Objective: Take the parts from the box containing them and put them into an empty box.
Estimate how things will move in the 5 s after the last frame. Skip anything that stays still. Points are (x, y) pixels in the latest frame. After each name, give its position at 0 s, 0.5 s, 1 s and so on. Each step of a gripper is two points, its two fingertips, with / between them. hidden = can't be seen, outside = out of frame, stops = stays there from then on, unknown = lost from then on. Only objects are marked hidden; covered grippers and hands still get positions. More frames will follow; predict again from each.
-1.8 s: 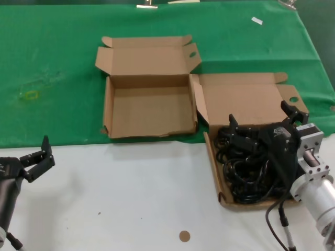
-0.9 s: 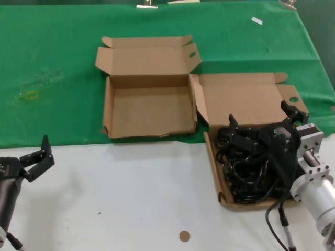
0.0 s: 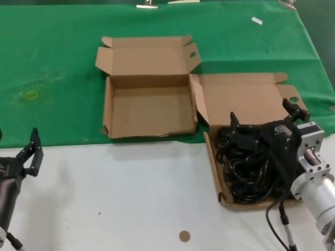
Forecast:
black bundled power cord: (257, 161) (257, 161) (257, 161) (257, 161) (257, 161) (257, 161) (257, 161) (258, 158) (258, 151) (249, 135) (224, 106)
robot's left gripper: (0, 134)/(38, 132) (10, 131)/(29, 130) (18, 130)/(23, 130) stops
robot's right gripper: (234, 116)/(284, 103) (242, 113)/(292, 97) (246, 122)/(291, 93) (255, 144)/(285, 99) (273, 184)/(281, 131) (280, 182)/(279, 133) (275, 178)/(272, 141) (267, 167)/(265, 150) (271, 163)/(270, 155) (269, 139)/(269, 132) (234, 111)/(234, 104)

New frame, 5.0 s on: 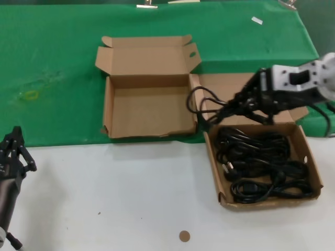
black bundled power cord: (224, 106) (185, 94) (147, 83) (146, 81) (148, 107) stops
robot's left gripper: (18, 130)/(22, 130) (18, 130)/(22, 130) (18, 130)/(22, 130) (18, 130)/(22, 130) (18, 130)/(22, 130) (17, 130)/(23, 130) (9, 132)/(31, 130) outside/(40, 132) outside/(46, 135) stops
robot's right gripper: (234, 111)/(234, 104) (182, 96)/(182, 89) (159, 85)/(158, 79) (157, 82)/(156, 73) (160, 84)/(159, 67) (150, 96)/(151, 64) (139, 108)/(152, 63) (146, 109)/(174, 68) (172, 109)/(211, 79) (213, 114)/(260, 96) (233, 118)/(283, 105)

